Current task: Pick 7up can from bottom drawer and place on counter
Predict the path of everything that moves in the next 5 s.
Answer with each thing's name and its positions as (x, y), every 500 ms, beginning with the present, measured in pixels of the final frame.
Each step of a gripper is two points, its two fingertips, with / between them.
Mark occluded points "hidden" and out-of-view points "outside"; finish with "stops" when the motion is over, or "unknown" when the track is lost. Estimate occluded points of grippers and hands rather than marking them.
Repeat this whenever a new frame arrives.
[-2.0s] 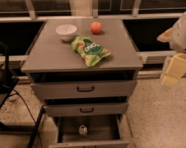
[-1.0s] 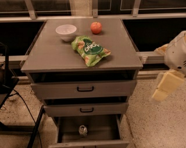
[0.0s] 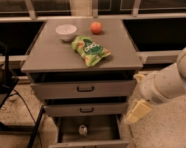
robot gripper: (134, 76)/(127, 122) (132, 80)/(124, 126) (126, 91)/(118, 136) (118, 100)/(109, 144) (115, 104)/(105, 146) (114, 104)/(104, 145) (112, 105)/(104, 143) (112, 107)/(105, 144) (110, 112)/(105, 145) (108, 113)/(103, 147) (106, 115)/(102, 147)

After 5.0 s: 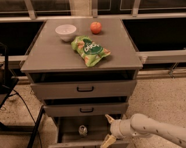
robot gripper: (106, 115)/(102, 147) (103, 118)/(99, 147) (99, 120)/(97, 147) (96, 122)/(94, 147) (94, 125)/(92, 146) (93, 124)/(91, 145) (92, 123)/(89, 144) (90, 123)/(87, 142) (89, 123)/(86, 142) (87, 123)/(84, 141) (83, 123)/(80, 138)

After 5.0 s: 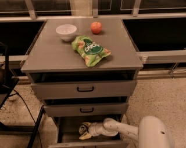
7up can: (83, 131) (82, 131) (81, 132) (82, 131) (82, 131) (82, 130) (83, 129) (84, 129) (85, 130) (85, 129) (84, 124)
robot gripper: (83, 123)/(80, 138) (81, 125)/(79, 138) (81, 125)/(78, 137) (81, 125)/(78, 136) (81, 125)/(78, 135) (81, 124)/(79, 134) (82, 122)/(79, 133) (82, 122)/(80, 134) (83, 122)/(81, 134) (83, 121)/(80, 134) (82, 116)/(79, 130)

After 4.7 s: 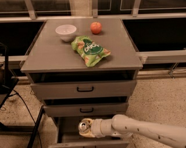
7up can: (85, 128) (84, 122) (83, 114) (83, 107) (83, 105) (83, 98) (83, 86) (82, 73) (79, 59) (73, 55) (67, 51)
robot gripper: (82, 120)/(80, 133) (82, 114)/(79, 128) (81, 106)/(78, 120) (81, 98)/(77, 113) (81, 96)/(77, 111) (82, 88)/(77, 103) (82, 75)/(76, 90) (82, 60)/(74, 76) (79, 46)/(71, 62) (73, 42)/(66, 56) (68, 39)/(60, 51)

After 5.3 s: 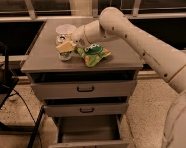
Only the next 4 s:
7up can: (64, 48) (63, 49) (63, 49) (63, 49) (63, 49) (63, 50) (63, 50) (63, 50) (62, 51)
robot gripper: (64, 37)/(56, 47) (63, 38)/(55, 48) (64, 38)/(55, 48) (63, 38)/(55, 48) (64, 38)/(56, 48) (64, 38)/(56, 48) (64, 38)/(56, 48) (63, 37)/(55, 50) (62, 35)/(52, 56)

